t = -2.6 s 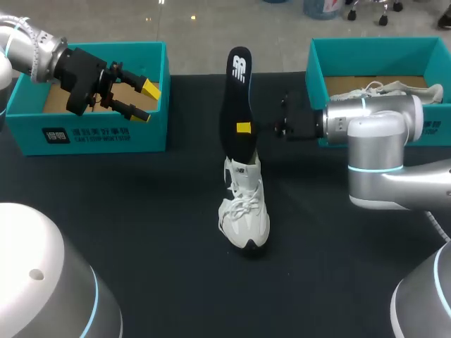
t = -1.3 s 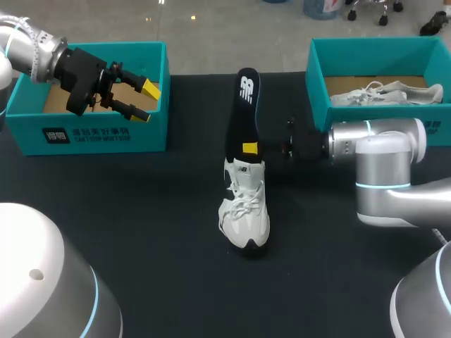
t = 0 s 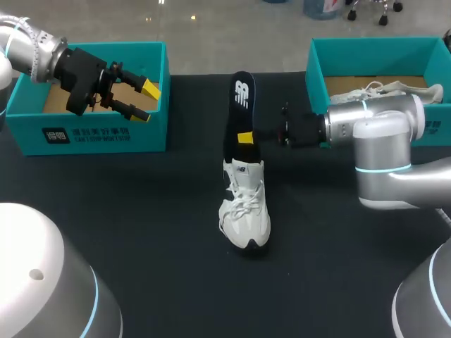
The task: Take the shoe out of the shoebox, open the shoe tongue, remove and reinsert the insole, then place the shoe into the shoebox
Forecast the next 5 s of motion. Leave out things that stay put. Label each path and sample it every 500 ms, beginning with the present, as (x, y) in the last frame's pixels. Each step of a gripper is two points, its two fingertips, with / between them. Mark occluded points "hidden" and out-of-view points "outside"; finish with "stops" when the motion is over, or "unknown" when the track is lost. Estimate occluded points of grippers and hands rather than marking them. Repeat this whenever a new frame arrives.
black insole with white logo: (242, 134) (242, 142) (242, 149) (241, 153) (242, 159) (242, 161) (242, 167) (242, 174) (242, 176) (243, 186) (243, 185)
robot's right gripper: (238, 139)/(238, 138) (239, 155)/(239, 155) (238, 145)/(239, 142) (238, 145)/(238, 145) (238, 154)/(239, 154) (237, 142)/(238, 140) (237, 153)/(237, 153) (235, 152)/(236, 151) (234, 147)/(234, 147) (234, 160)/(234, 160) (233, 146)/(234, 145)

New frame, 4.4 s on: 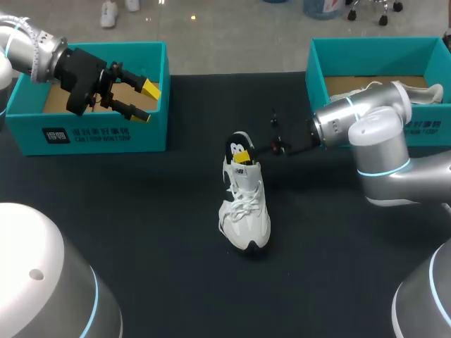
robot's right gripper: (234, 160)/(234, 160) (232, 148)/(234, 146) (233, 150)/(233, 150) (234, 154)/(234, 153) (233, 149)/(234, 148) (234, 146)/(236, 144) (237, 146)/(238, 144) (233, 144)/(233, 144) (230, 145)/(230, 144) (229, 144)/(230, 142) (231, 138)/(233, 135)

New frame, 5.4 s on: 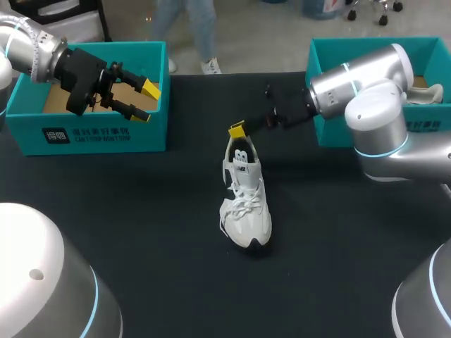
robot's right gripper: (229, 134)/(231, 131) (236, 129)/(236, 128) (236, 125)/(236, 125) (242, 128)/(242, 128) (243, 128)/(243, 128) (248, 146)/(248, 146) (246, 147)/(246, 147) (245, 146)/(245, 146) (244, 156)/(244, 156) (243, 163)/(243, 163) (243, 166)/(243, 166)

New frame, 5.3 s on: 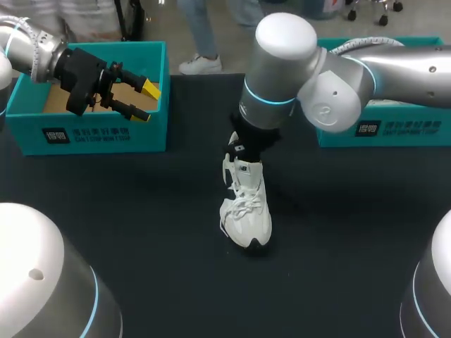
robot's right gripper: (244, 169)/(244, 169) (247, 171)/(247, 171) (245, 177)/(245, 177) (243, 169)/(243, 169) (246, 162)/(246, 162) (240, 170)/(240, 170) (242, 157)/(242, 157) (240, 165)/(240, 165) (245, 164)/(245, 164) (243, 168)/(243, 168) (243, 168)/(243, 168)

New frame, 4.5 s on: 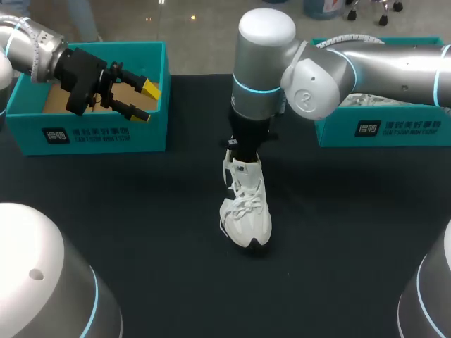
robot's right gripper: (243, 168)/(243, 168) (243, 168)/(243, 168) (249, 167)/(249, 167) (244, 169)/(244, 169) (242, 172)/(246, 172) (232, 174)/(262, 171) (229, 173)/(264, 169) (231, 178)/(266, 174) (234, 191)/(271, 186) (243, 190)/(262, 188) (258, 183)/(258, 183)

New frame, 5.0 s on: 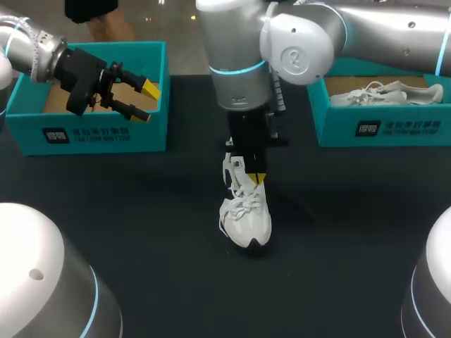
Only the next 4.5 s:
robot's right gripper: (258, 183)/(258, 183) (252, 173)/(252, 173) (249, 170)/(249, 170) (243, 169)/(243, 169) (244, 172)/(244, 172) (241, 165)/(241, 165) (237, 157)/(237, 157) (234, 160)/(234, 160) (221, 160)/(221, 160) (222, 162)/(222, 162)

